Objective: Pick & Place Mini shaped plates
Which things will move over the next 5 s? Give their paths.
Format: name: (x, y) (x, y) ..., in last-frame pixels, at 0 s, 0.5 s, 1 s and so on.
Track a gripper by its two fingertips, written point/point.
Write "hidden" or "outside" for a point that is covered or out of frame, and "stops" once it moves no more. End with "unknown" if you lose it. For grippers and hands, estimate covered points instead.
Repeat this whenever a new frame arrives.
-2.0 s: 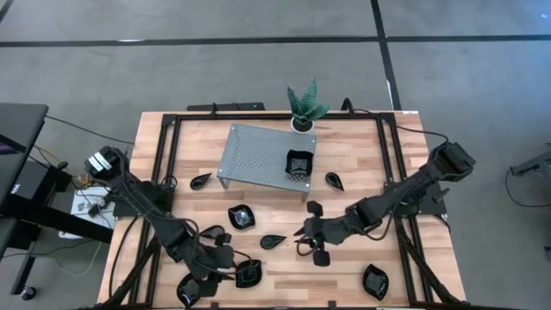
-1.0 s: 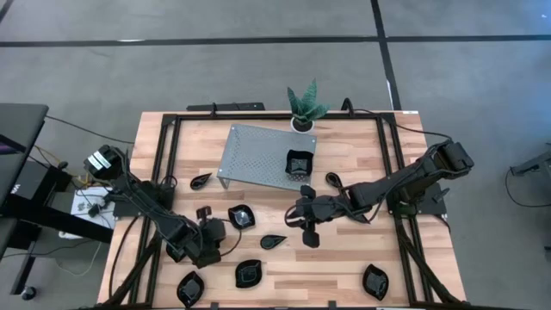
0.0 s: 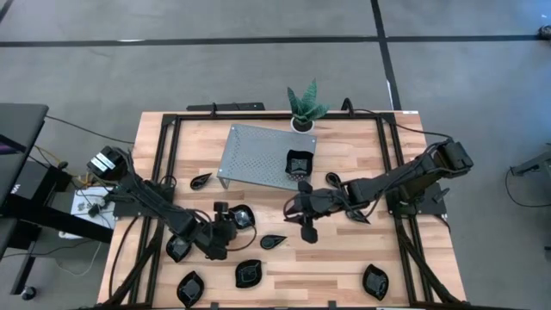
black leaf-shaped plate: (241, 216) (242, 217) (250, 194) (259, 164) (263, 158) stops
black leaf-shaped plate: (249, 274) (249, 274) (249, 274) (249, 274) (249, 274) (249, 274) (249, 274) (249, 274) (249, 274) (247, 276) (248, 237)
robot's left gripper: (238, 224)/(237, 233) (240, 226)/(239, 229) (245, 224)/(245, 225) (262, 170)/(262, 170) (263, 167)/(263, 168) (267, 171)/(266, 177) (246, 250)/(245, 256) (237, 267)/(237, 272) (237, 265)/(239, 270) (240, 266)/(240, 267) (246, 232)/(246, 232)
robot's right gripper: (284, 220)/(284, 215) (285, 225)/(285, 220) (286, 226)/(285, 221) (285, 232)/(285, 227) (286, 234)/(285, 229) (286, 234)/(285, 229) (287, 234)/(286, 229) (279, 232)/(278, 227) stops

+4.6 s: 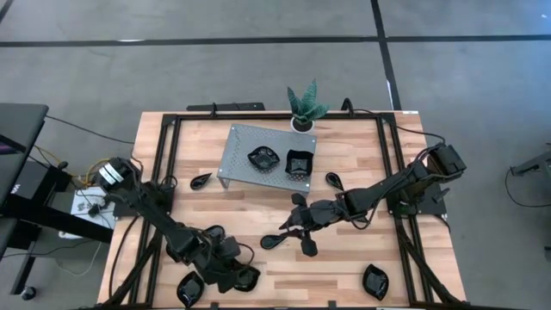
black leaf-shaped plate: (246, 277) (249, 227) (256, 155) (259, 156) (263, 156) stops
robot's left gripper: (241, 266)/(241, 266) (247, 212)/(247, 212) (251, 144)/(251, 144) (255, 145)/(255, 146) (257, 144)/(258, 146) (262, 159)/(262, 165) (239, 229)/(236, 235) (229, 242)/(226, 248) (230, 242)/(227, 248) (233, 239)/(231, 245) (235, 237)/(232, 243)
robot's right gripper: (280, 235)/(279, 229) (280, 234)/(279, 229) (278, 226)/(277, 221) (279, 226)/(279, 221) (279, 226)/(279, 221) (279, 226)/(279, 221) (278, 234)/(277, 228) (281, 261)/(279, 256) (330, 293)/(333, 290) (356, 308)/(360, 306) (363, 290)/(367, 289)

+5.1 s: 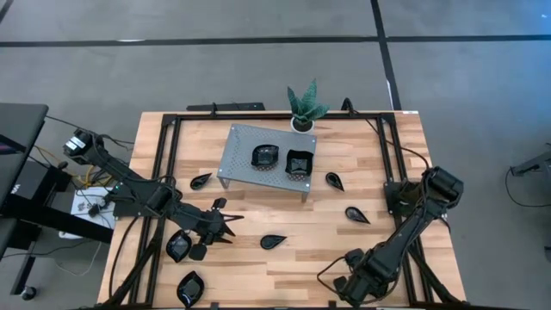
black leaf-shaped plate: (375, 282) (375, 282) (376, 284) (378, 286) hidden (280, 241) (276, 218) (272, 188) (267, 159) (266, 153) (265, 153)
robot's right gripper: (363, 289)/(367, 288) (362, 285)/(367, 284) (362, 283)/(367, 282) (365, 289)/(368, 288) (355, 297)/(355, 297) (292, 266)/(292, 266) (270, 186)/(270, 186) (271, 161)/(271, 161) (274, 163)/(274, 163) (273, 163)/(272, 161) (266, 178)/(265, 172)

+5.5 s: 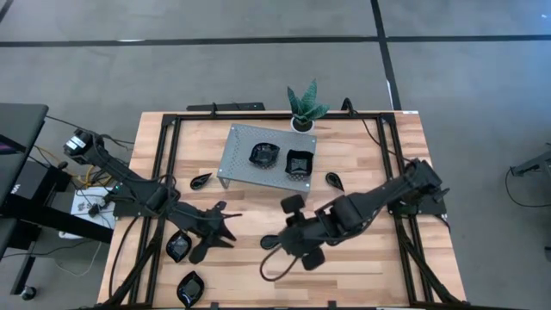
black leaf-shaped plate: (179, 245) (179, 245) hidden hidden hidden hidden (211, 239) (229, 230) (234, 223) (235, 222) (241, 226)
robot's left gripper: (236, 241)/(234, 247) (229, 265)/(227, 271) (201, 258)/(202, 263) (192, 243)/(195, 247) (187, 245)/(191, 249) (191, 251)/(191, 252) (210, 259)/(210, 259) (229, 240)/(229, 240) (233, 236)/(233, 236) (235, 233)/(235, 234) (231, 239)/(232, 242)
robot's right gripper: (286, 235)/(284, 228) (285, 243)/(284, 237) (257, 241)/(255, 235) (258, 237)/(256, 231) (255, 232)/(253, 226) (252, 233)/(250, 227) (246, 245)/(241, 232) (237, 245)/(233, 235) (238, 235)/(236, 229) (237, 232)/(237, 231) (242, 239)/(242, 239)

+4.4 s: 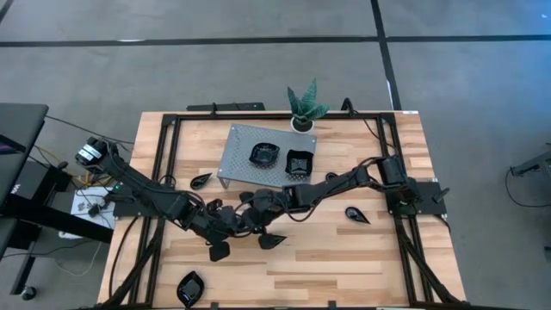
black leaf-shaped plate: (235, 222) (238, 224) (251, 221) (259, 165) (261, 154) (265, 153) (266, 152) (266, 152) (266, 152) (267, 149) (268, 147)
robot's left gripper: (235, 234)/(235, 234) (234, 234)/(235, 238) (223, 237)/(223, 240) (226, 227)/(226, 230) (226, 227)/(226, 230) (226, 228)/(226, 230) (226, 228)/(226, 230) (230, 220)/(230, 223) (269, 196)/(269, 197) (276, 164)/(276, 164) (275, 152)/(275, 152)
robot's right gripper: (237, 232)/(236, 230) (239, 235)/(239, 235) (257, 235)/(257, 235) (268, 177)/(268, 177) (268, 167)/(268, 166) (267, 163)/(267, 162) (268, 163)/(266, 159) (266, 183)/(264, 180) (304, 221)/(304, 221) (293, 223)/(293, 223) (293, 217)/(293, 217)

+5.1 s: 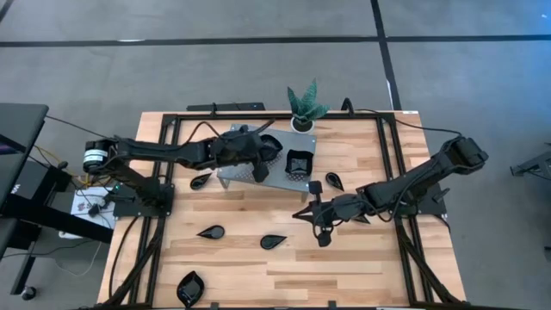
robot's left gripper: (274, 150)/(274, 150) (262, 137)/(262, 137) (260, 139)/(260, 139) (264, 151)/(264, 152) (266, 150)/(266, 150) (264, 160)/(264, 160) (250, 155)/(250, 156) (245, 155)/(245, 155) (259, 158)/(259, 159) (259, 146)/(259, 147) (263, 144)/(263, 144)
robot's right gripper: (292, 216)/(292, 216) (291, 212)/(291, 212) (291, 214)/(291, 214) (291, 213)/(291, 213) (281, 194)/(281, 194) (270, 172)/(270, 172) stops

